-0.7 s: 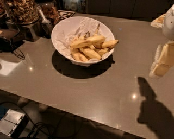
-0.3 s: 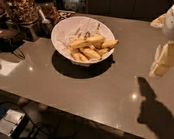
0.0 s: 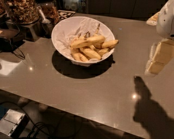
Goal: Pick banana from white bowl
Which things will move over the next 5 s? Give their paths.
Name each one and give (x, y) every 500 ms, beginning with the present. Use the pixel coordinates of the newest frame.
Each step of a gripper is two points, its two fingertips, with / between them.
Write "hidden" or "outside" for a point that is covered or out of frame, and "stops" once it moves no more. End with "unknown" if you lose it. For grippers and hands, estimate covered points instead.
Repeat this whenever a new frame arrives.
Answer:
robot gripper: (149, 74)/(148, 23) (135, 63)/(129, 15) (129, 59)/(122, 12) (115, 53)/(108, 11) (107, 51)/(101, 16) (103, 52)/(98, 22) (99, 50)/(95, 25) (96, 47)/(93, 27) (95, 45)/(92, 29) (93, 45)/(91, 32) (93, 47)/(91, 35)

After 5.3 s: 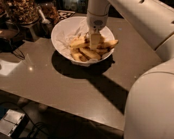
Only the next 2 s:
yellow banana: (87, 42) (87, 41) (90, 39) (94, 36) (98, 33)
robot gripper: (93, 49)/(91, 37) (92, 47)/(91, 37) (95, 45)/(94, 35) (100, 44)/(99, 32) (105, 43)/(104, 29)

